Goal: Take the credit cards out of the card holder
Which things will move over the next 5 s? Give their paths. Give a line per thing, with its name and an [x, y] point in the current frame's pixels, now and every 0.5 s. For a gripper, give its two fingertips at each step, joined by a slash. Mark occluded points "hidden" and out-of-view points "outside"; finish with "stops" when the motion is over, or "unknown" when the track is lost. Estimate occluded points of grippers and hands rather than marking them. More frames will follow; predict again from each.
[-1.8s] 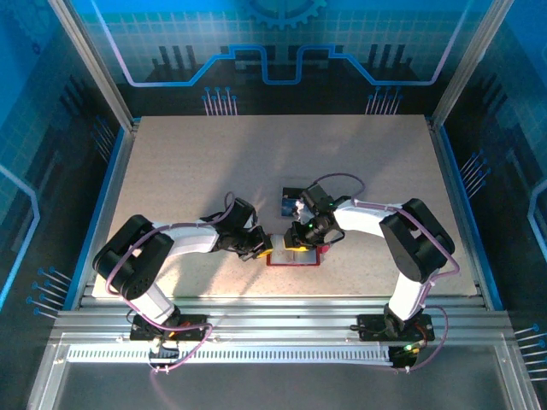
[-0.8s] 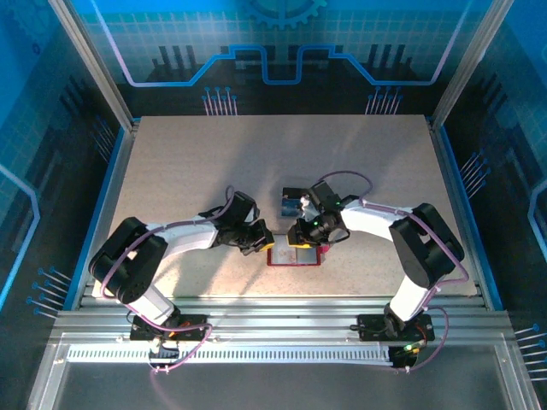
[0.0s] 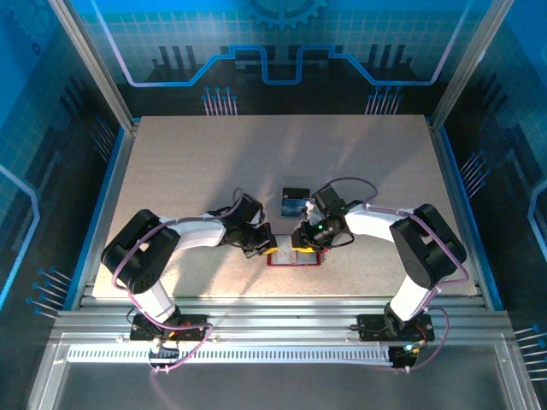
pale pink credit card: [285, 249] [286, 249] [288, 249] [290, 249] [294, 248] [300, 247] [301, 247] [296, 248] [293, 247] [294, 236] [301, 218]
robot's left gripper: [277, 245]/[277, 245] [277, 246]/[278, 246] [279, 246]/[279, 246] [279, 247]/[279, 247] [277, 245]/[277, 245] [275, 245]/[276, 245] [275, 245]/[275, 245] [269, 246]/[271, 245] [267, 242]/[270, 240] [265, 235]/[268, 234] [261, 235]/[264, 234]
robot's right gripper: [297, 245]/[304, 245] [298, 246]/[303, 246] [298, 246]/[302, 247] [301, 245]/[302, 246] [306, 243]/[307, 244] [313, 244]/[314, 244] [314, 243]/[314, 243] [308, 244]/[308, 245] [304, 242]/[304, 242] [305, 233]/[306, 233] [311, 213]/[312, 213]

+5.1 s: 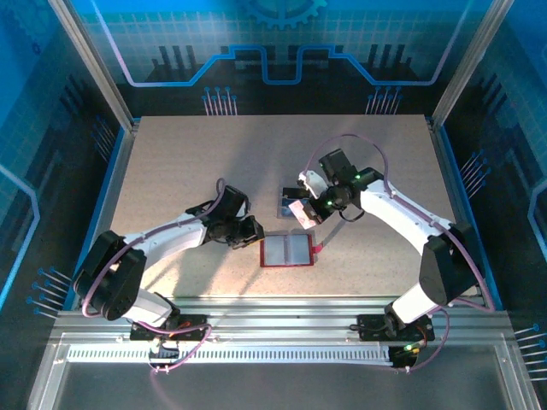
pale pink credit card: [303, 214] [304, 203] [300, 191] [296, 179] [296, 179] [296, 182] stops
robot's right gripper: [313, 210]/[314, 210] [316, 198]/[316, 197] [308, 176]/[308, 175] [305, 171]/[305, 171] [306, 176]/[306, 175] [306, 178]/[306, 175] [307, 181]/[307, 175] [307, 186]/[307, 174] [309, 185]/[309, 172] [310, 175]/[311, 161] [309, 172]/[310, 158]

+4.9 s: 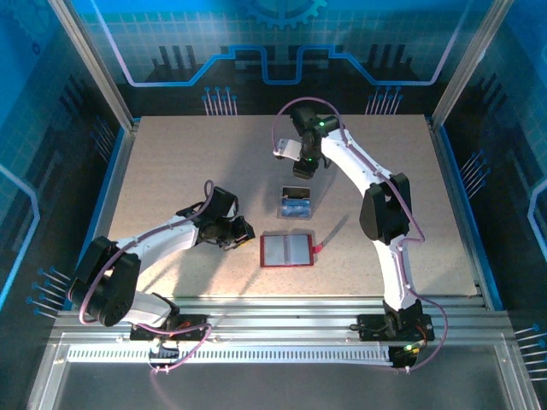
robot's left gripper: [249, 235]/[253, 234] [250, 234]/[254, 232] [250, 234]/[254, 232] [250, 234]/[254, 232] [250, 234]/[254, 232] [250, 235]/[253, 233] [250, 235]/[253, 233] [252, 235]/[255, 233] [259, 237]/[262, 236] [258, 243]/[261, 242] [260, 246]/[261, 246]
robot's right gripper: [310, 171]/[311, 157] [307, 191]/[307, 173] [308, 181]/[310, 163] [308, 169]/[310, 150] [307, 165]/[310, 146] [306, 172]/[309, 153] [307, 173]/[310, 155] [310, 171]/[315, 151] [299, 191]/[310, 175] [285, 216]/[297, 207] [275, 232]/[286, 229]

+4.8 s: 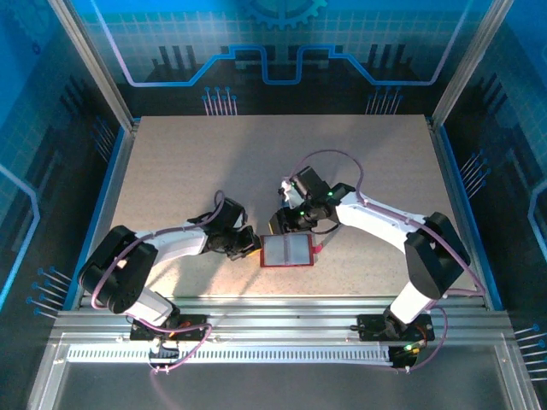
robot's left gripper: [259, 245]/[261, 245] [263, 246]/[263, 246] [263, 249]/[263, 249] [263, 249]/[263, 249] [263, 249]/[263, 249] [262, 247]/[264, 246] [269, 249]/[274, 246] [274, 247]/[278, 244] [275, 247]/[279, 243] [284, 237]/[293, 231] [303, 241]/[313, 235]
robot's right gripper: [279, 226]/[291, 222] [274, 237]/[282, 236] [273, 245]/[281, 244] [274, 249]/[285, 248] [278, 248]/[289, 247] [280, 247]/[290, 247] [280, 246]/[289, 247] [282, 244]/[291, 246] [288, 233]/[297, 235] [311, 223]/[321, 226] [318, 226]/[328, 229]

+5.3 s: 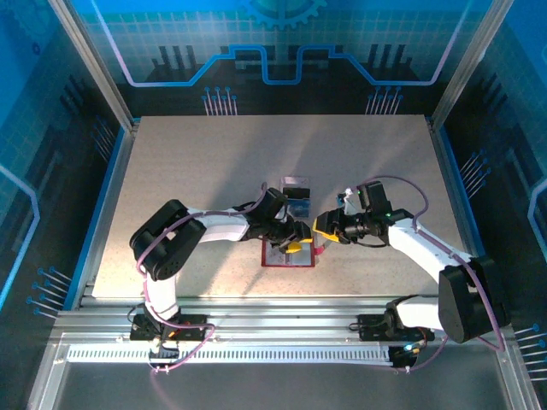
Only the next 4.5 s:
robot's left gripper: [304, 244]/[314, 238] [302, 241]/[311, 235] [283, 243]/[292, 236] [275, 242]/[279, 239] [272, 244]/[273, 244] [270, 248]/[270, 247] stops
robot's right gripper: [319, 227]/[329, 230] [317, 227]/[326, 230] [301, 233]/[310, 236] [287, 239]/[295, 241] [281, 241]/[289, 242] [281, 245]/[289, 245] [283, 248]/[293, 247] [282, 245]/[292, 245] [283, 246]/[292, 246] [287, 246]/[296, 245]

